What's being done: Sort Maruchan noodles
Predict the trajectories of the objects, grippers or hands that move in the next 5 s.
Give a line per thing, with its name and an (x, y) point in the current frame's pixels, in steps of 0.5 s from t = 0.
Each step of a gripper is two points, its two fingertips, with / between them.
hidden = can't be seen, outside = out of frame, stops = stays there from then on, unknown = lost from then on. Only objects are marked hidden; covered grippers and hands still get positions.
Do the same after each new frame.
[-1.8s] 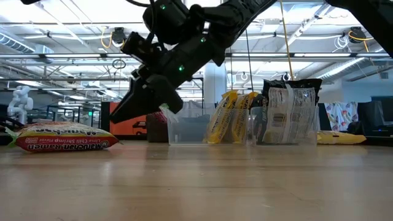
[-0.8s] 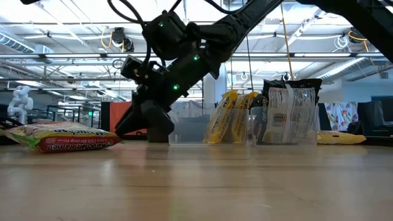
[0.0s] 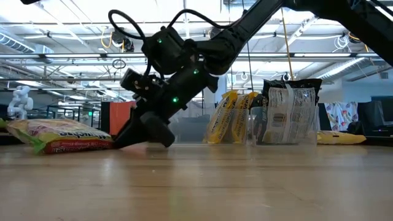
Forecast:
yellow, red and green ramen packet: (60, 136) (54, 137) (55, 136) (55, 137) (60, 130) (65, 124) (106, 110) (130, 104) (149, 74) (181, 49) (193, 58)
robot's right gripper: (115, 148)/(115, 145) (110, 145)/(110, 141) (112, 143)/(112, 143) (113, 134)/(113, 134) (115, 110)/(115, 110) (120, 97)/(120, 97) (124, 67)/(124, 67) (133, 62)/(133, 62) (149, 40)/(149, 40) (180, 20)/(180, 20) (195, 35)/(195, 35)

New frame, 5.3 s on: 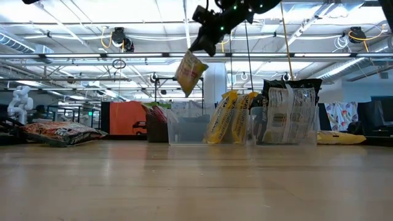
yellow, red and green ramen packet: (190, 72) (192, 91) (193, 104) (192, 106) (190, 108) (189, 110) (188, 113) (191, 117) stops
robot's right gripper: (191, 49)/(191, 49) (193, 71)/(193, 71) (192, 85)/(192, 85) (187, 86)/(187, 86) (186, 93)/(186, 93) (179, 91)/(179, 91) (181, 98)/(181, 98) (182, 102)/(182, 102) (174, 89)/(174, 86) (188, 50)/(187, 49) outside

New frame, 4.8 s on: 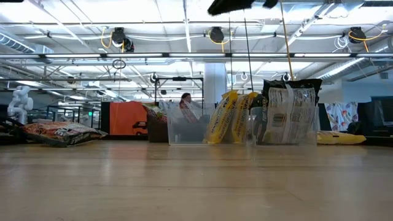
robot's left gripper: outside outside outside (15, 79)/(4, 82) (33, 97)/(35, 103) (54, 108)/(65, 111) (61, 122)/(72, 126) (66, 134)/(77, 137) (66, 132)/(76, 136) (62, 138)/(72, 141) (66, 141)/(69, 142)
robot's right gripper: (210, 15)/(208, 15) outside outside outside outside outside stops

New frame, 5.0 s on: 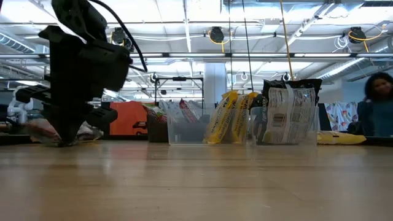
black and orange noodle packet: (63, 131) (65, 131) (63, 136) (74, 124) (85, 111) (86, 98) (85, 83) (92, 77) (101, 72) (108, 67) (112, 67)
robot's left gripper: (66, 141)/(69, 142) (67, 142)/(67, 142) (78, 130)/(78, 130) (87, 105)/(87, 105) (84, 90)/(84, 90) (82, 74)/(82, 74) (78, 58)/(78, 58) (81, 50)/(81, 50) (94, 45)/(94, 45) (109, 36)/(109, 36) (109, 36)/(109, 36)
robot's right gripper: outside outside outside outside (226, 3)/(224, 2) (201, 28)/(199, 27) (171, 44)/(170, 42) (157, 48)/(156, 44) (154, 45)/(152, 41) (153, 59)/(150, 54) (152, 58)/(152, 58)

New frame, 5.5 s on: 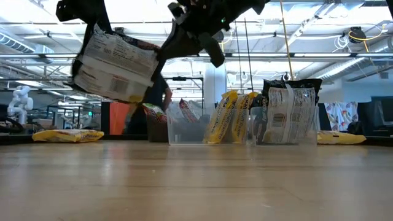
black and orange noodle packet: (116, 67) (132, 68) (144, 72) (163, 63) (205, 40) (250, 43) (262, 57) (266, 72) (271, 95) (273, 104) (275, 103)
robot's left gripper: (110, 36)/(110, 36) (117, 42)/(117, 42) (126, 37)/(127, 34) (124, 36)/(125, 33) (121, 36)/(122, 33) stops
robot's right gripper: (158, 58)/(158, 58) (169, 41)/(169, 41) (171, 41)/(171, 41) (181, 36)/(181, 36) (215, 9)/(215, 9) (246, 14)/(246, 14) (261, 32)/(261, 32) (268, 43)/(268, 43) (275, 73)/(275, 73) stops

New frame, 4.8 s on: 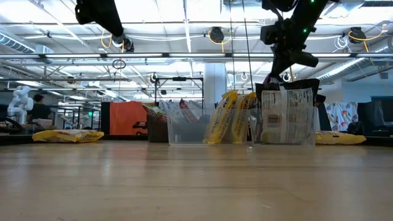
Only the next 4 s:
robot's left gripper: (120, 35)/(121, 33) (121, 35)/(121, 33) (131, 37)/(132, 34) (179, 33)/(180, 31) (229, 49)/(230, 49) (256, 66)/(258, 66) (266, 64)/(267, 63) (268, 71)/(269, 71) (268, 69)/(269, 69)
robot's right gripper: (273, 76)/(273, 76) (282, 77)/(282, 77) (284, 78)/(284, 78) (283, 78)/(283, 78) (281, 77)/(281, 77) (281, 77)/(281, 77) (281, 77)/(281, 77) (278, 76)/(278, 76) (275, 75)/(275, 75)

